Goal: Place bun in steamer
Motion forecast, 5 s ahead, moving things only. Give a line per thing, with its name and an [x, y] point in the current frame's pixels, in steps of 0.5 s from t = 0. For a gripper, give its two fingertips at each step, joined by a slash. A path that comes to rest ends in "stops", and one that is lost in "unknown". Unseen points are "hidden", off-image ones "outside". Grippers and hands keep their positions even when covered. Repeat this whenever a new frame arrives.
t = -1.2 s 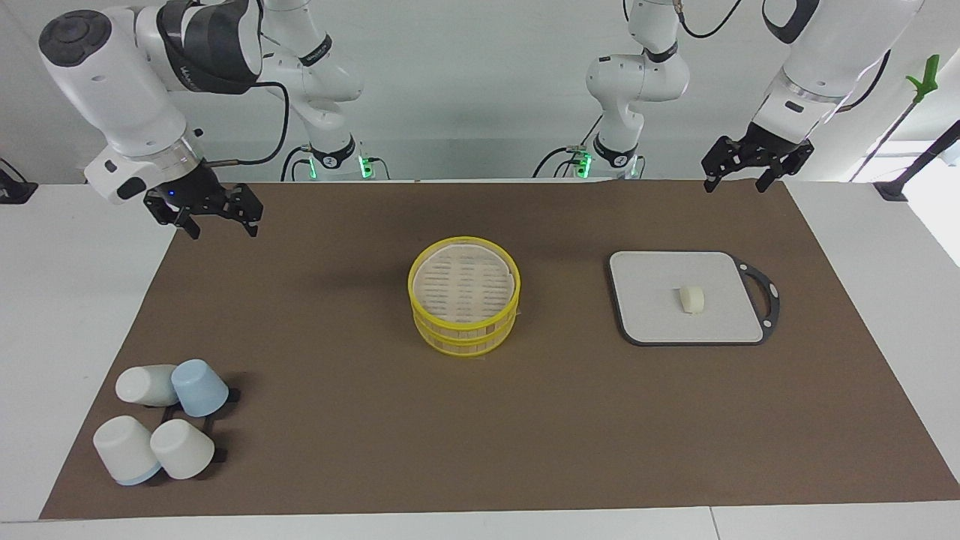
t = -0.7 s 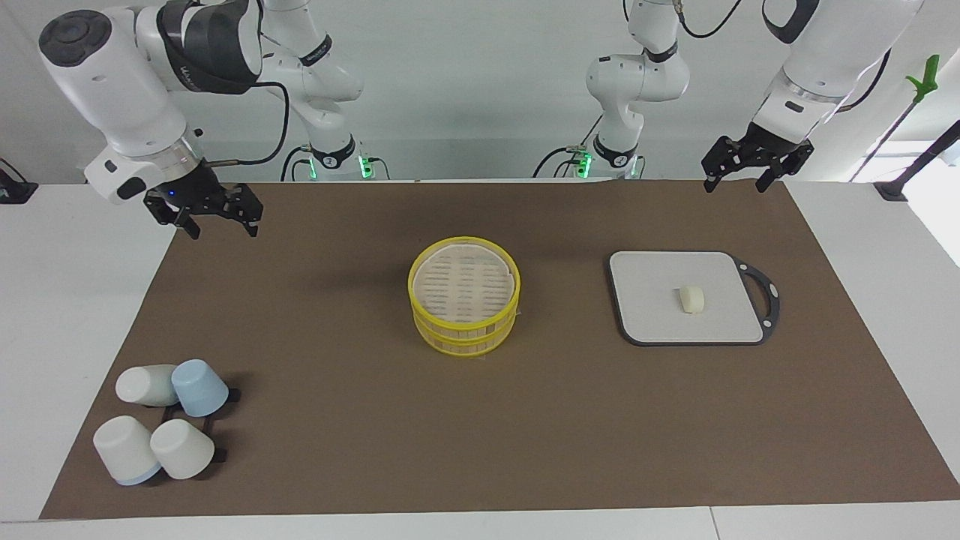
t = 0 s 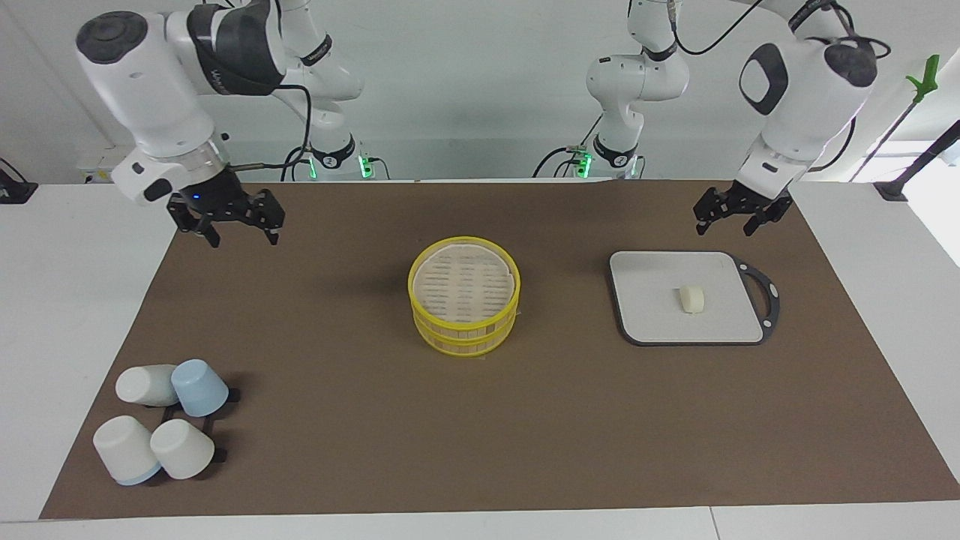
white bun: [691, 299] [691, 299] [691, 299] [689, 300] [709, 287] [715, 261] [567, 272] [474, 302] [467, 304] [466, 305] hidden
yellow-rimmed woven steamer lid: [465, 285] [465, 285] [465, 285] [465, 285] [461, 285] [383, 314] [247, 341] [210, 349] [213, 348] [259, 337] [380, 300]
robot's left gripper: [679, 262]/[719, 263] [666, 286]/[704, 287] [666, 293]/[704, 294] [675, 299]/[694, 300] [692, 285]/[711, 287] [687, 254]/[707, 252] [497, 267]/[517, 263] [458, 300]/[477, 296] [453, 306]/[478, 301] [480, 279]/[522, 268] [631, 237]/[677, 227]
robot's right gripper: [315, 254]/[366, 255] [464, 259]/[509, 263] [490, 271]/[533, 273] [504, 279]/[535, 281] [514, 289]/[518, 289] [423, 315]/[427, 315] [295, 331]/[300, 331] [277, 334]/[283, 333] [280, 333]/[285, 333] [306, 330]/[311, 330] [474, 285]/[478, 286]

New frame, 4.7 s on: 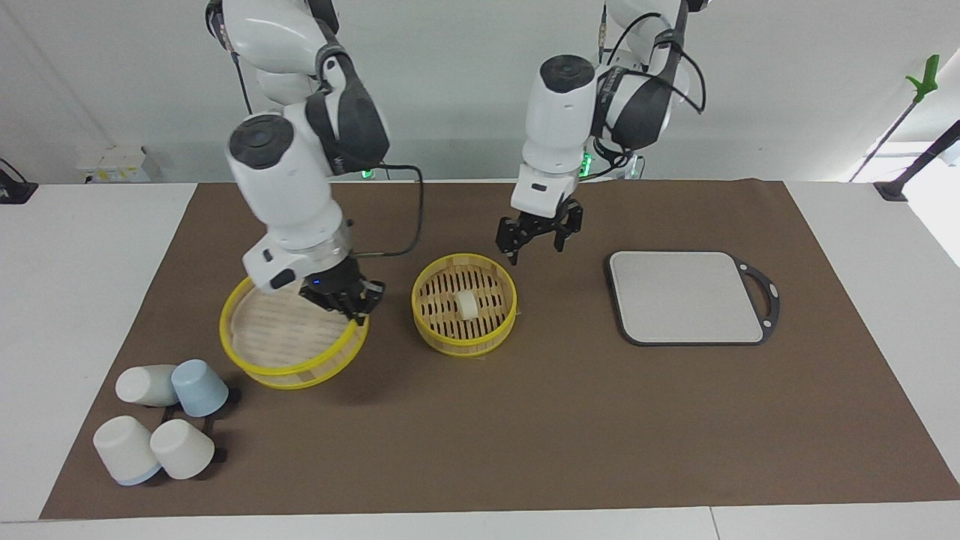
yellow-rimmed woven steamer lid: [294, 328] [441, 279] [462, 284] stops
robot's left gripper: [527, 260]/[570, 247] [678, 229]/[724, 221] [726, 222]/[773, 217] [730, 208]/[778, 204] [722, 208]/[770, 204] [721, 208]/[770, 204] [718, 208]/[767, 205] stops
robot's right gripper: [373, 318]/[378, 318] [502, 283]/[507, 284] [520, 291]/[524, 292] [516, 296]/[520, 297] [514, 295]/[518, 296] [497, 295]/[523, 298] [362, 282]/[415, 283] [243, 251]/[299, 248] [223, 246]/[276, 246] [219, 241]/[272, 242] [222, 237]/[275, 237]

